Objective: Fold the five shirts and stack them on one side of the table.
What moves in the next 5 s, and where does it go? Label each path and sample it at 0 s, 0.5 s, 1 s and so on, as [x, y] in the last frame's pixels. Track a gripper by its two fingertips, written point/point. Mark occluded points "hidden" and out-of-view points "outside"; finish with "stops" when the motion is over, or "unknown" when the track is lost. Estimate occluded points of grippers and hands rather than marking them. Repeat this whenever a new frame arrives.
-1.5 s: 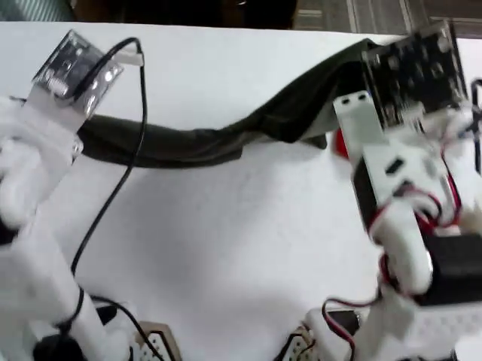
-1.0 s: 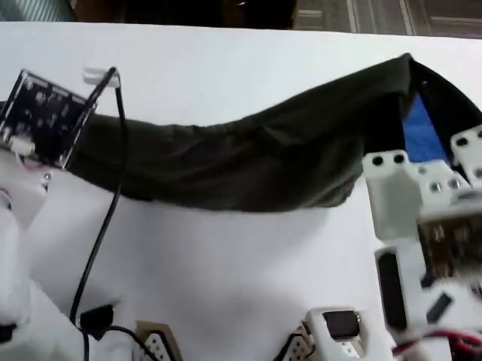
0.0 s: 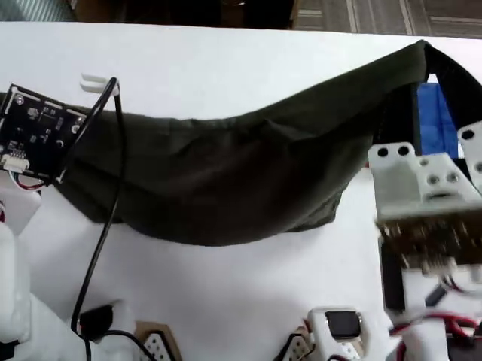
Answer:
dark olive T-shirt with white print: [218, 163] [228, 189] [238, 215] [230, 232] [202, 163] [196, 143] [202, 159] [203, 170] [203, 173] [203, 177] [203, 182]
left gripper: [0, 96]/[3, 101] [0, 125]/[3, 130] [0, 154]/[2, 160] [0, 159]/[3, 165] [22, 82]/[27, 85] [45, 64]/[51, 66] [75, 101]/[80, 102] [90, 140]/[96, 141] [90, 151]/[95, 153] [83, 163]/[88, 164] [81, 178]/[86, 179]
right gripper: [420, 48]/[428, 45] [442, 95]/[450, 92] [464, 141]/[472, 139] [474, 132]/[480, 130] [386, 32]/[394, 29] [327, 19]/[333, 18] [301, 60]/[307, 58] [286, 94]/[292, 92] [286, 95]/[292, 93] [292, 114]/[298, 112] [292, 157]/[298, 155]

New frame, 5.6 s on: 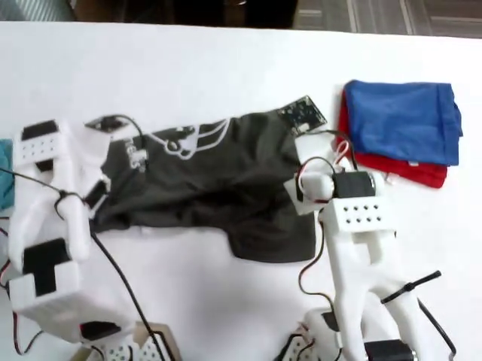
left gripper: [93, 207]/[98, 208] [103, 218]/[108, 220] [103, 218]/[108, 220] [96, 219]/[102, 220] [86, 209]/[94, 211] [76, 192]/[84, 194] [69, 176]/[79, 179] [82, 163]/[93, 166] [93, 154]/[105, 156] [72, 148]/[85, 149] [87, 132]/[100, 132]
right gripper: [292, 172]/[298, 170] [290, 201]/[296, 199] [305, 184]/[311, 181] [295, 219]/[302, 215] [292, 222]/[300, 217] [295, 203]/[304, 198] [293, 183]/[302, 177] [272, 156]/[282, 151] [255, 141]/[266, 136] [267, 144]/[278, 141] [276, 119]/[286, 116]

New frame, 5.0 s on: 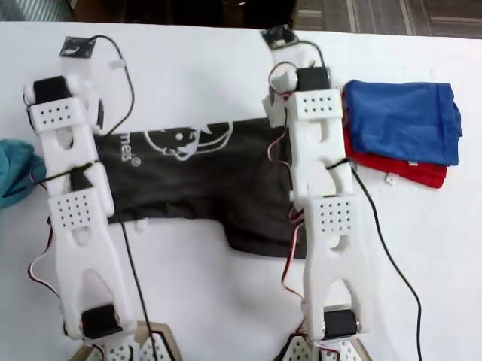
left gripper: [87, 132]/[100, 132] [71, 137]/[84, 140] [92, 192]/[106, 196] [93, 199]/[108, 204] [93, 197]/[107, 201] [93, 196]/[107, 200] [93, 196]/[107, 200] [93, 196]/[107, 200] [93, 196]/[107, 200] [93, 196]/[107, 200] [88, 181]/[103, 184]
right gripper: [276, 119]/[286, 116] [252, 113]/[263, 108] [201, 188]/[210, 181] [215, 194]/[224, 187] [224, 209]/[233, 200] [227, 223]/[237, 216] [235, 219]/[246, 211] [241, 211]/[253, 203] [246, 210]/[258, 202] [251, 225]/[260, 219] [250, 203]/[259, 196]

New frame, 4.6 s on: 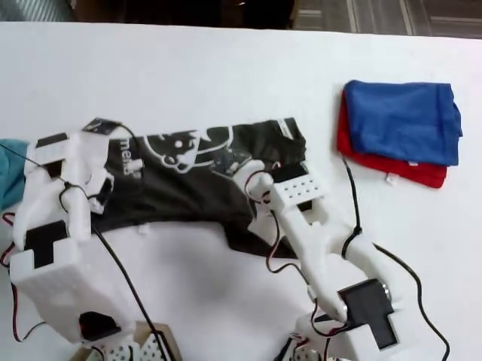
left gripper: [93, 196]/[107, 200] [87, 177]/[101, 180] [82, 158]/[96, 160] [79, 144]/[93, 143] [74, 140]/[88, 139] [71, 141]/[86, 140] [84, 140]/[98, 139] [75, 137]/[89, 136] [70, 144]/[84, 144] [79, 168]/[93, 168] [87, 192]/[102, 192]
right gripper: [252, 229]/[261, 223] [249, 196]/[259, 190] [247, 163]/[257, 157] [248, 143]/[258, 138] [258, 141]/[268, 136] [267, 132]/[278, 127] [265, 120]/[276, 116] [270, 130]/[282, 125] [269, 158]/[282, 151] [257, 204]/[272, 195] [246, 250]/[262, 238]

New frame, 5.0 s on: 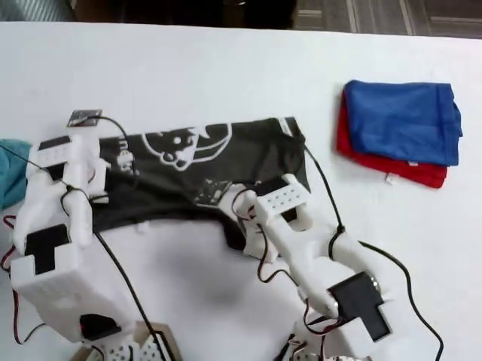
dark olive T-shirt with white print: [199, 182] [199, 182] [198, 184] [198, 184] [198, 184] [198, 184] [197, 185] [197, 183] [192, 177] [188, 174] [188, 174]
right gripper: [246, 250]/[262, 238] [246, 250]/[261, 238] [247, 250]/[255, 244] [241, 254]/[252, 245] [234, 259]/[251, 244] [234, 259]/[243, 251] [236, 254]/[242, 250] [245, 230]/[251, 227] [247, 187]/[253, 184] [253, 145]/[260, 141] [249, 140]/[260, 132]

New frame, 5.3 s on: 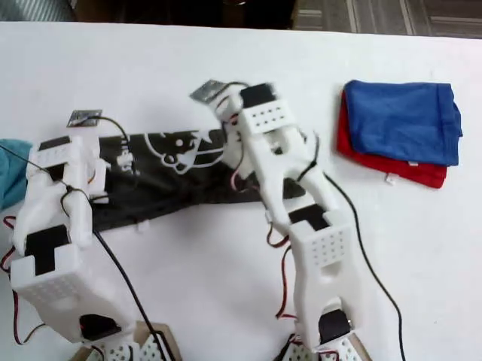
left gripper: [87, 192]/[102, 192] [87, 192]/[102, 192] [87, 192]/[102, 192] [87, 192]/[102, 192] [87, 192]/[102, 192] [87, 192]/[102, 192] [85, 188]/[100, 188] [69, 182]/[88, 178] [47, 181]/[74, 171] [49, 191]/[83, 176] [69, 187]/[100, 180]
right gripper: [230, 162]/[244, 152] [211, 155]/[224, 146] [227, 149]/[240, 141] [224, 156]/[237, 148] [234, 166]/[246, 159] [281, 167]/[293, 162] [309, 175]/[322, 171] [328, 205]/[340, 204] [331, 242]/[342, 244] stops

